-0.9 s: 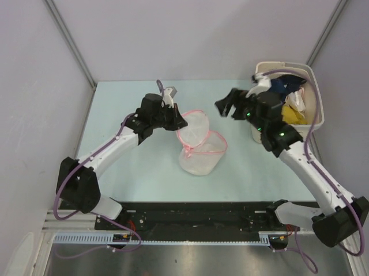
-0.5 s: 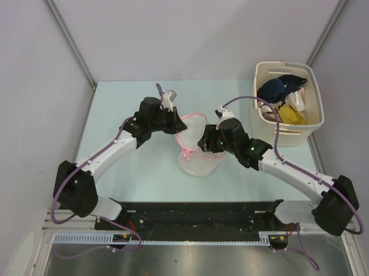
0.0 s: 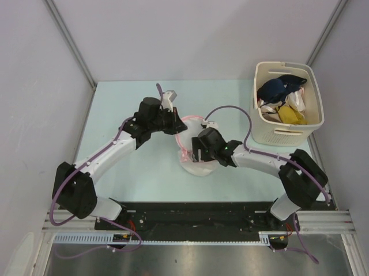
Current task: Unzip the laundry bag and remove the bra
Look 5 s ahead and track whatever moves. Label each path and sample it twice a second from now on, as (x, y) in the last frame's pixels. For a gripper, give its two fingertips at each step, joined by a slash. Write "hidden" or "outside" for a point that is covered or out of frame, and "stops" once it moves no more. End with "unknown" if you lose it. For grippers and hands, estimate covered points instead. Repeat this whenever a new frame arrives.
white mesh laundry bag with pink trim: (198, 147) (197, 147) (202, 152) (206, 154) (206, 160) (204, 155) (189, 139) (179, 129) (162, 117) (147, 119) (142, 125)
white bra: (199, 163) (201, 164) (207, 164) (213, 156) (222, 125) (271, 88) (287, 95) (281, 108) (279, 111) stops
robot's left gripper: (187, 127)/(187, 127) (186, 128)/(186, 128) (187, 128)/(187, 128) (185, 134)/(185, 134) (192, 138)/(192, 138) (191, 132)/(191, 132) (176, 116)/(176, 116) (163, 108)/(163, 108) (142, 96)/(142, 96) (119, 99)/(138, 91) (141, 118)/(160, 116)
robot's right gripper: (194, 157)/(210, 155) (202, 150)/(202, 150) (204, 140)/(204, 140) (215, 127)/(215, 127) (218, 102)/(218, 102) (284, 54)/(284, 54) (299, 76)/(299, 76) (290, 82)/(303, 96) (289, 85)/(307, 99) (276, 106)/(295, 119) (249, 123)/(271, 129)

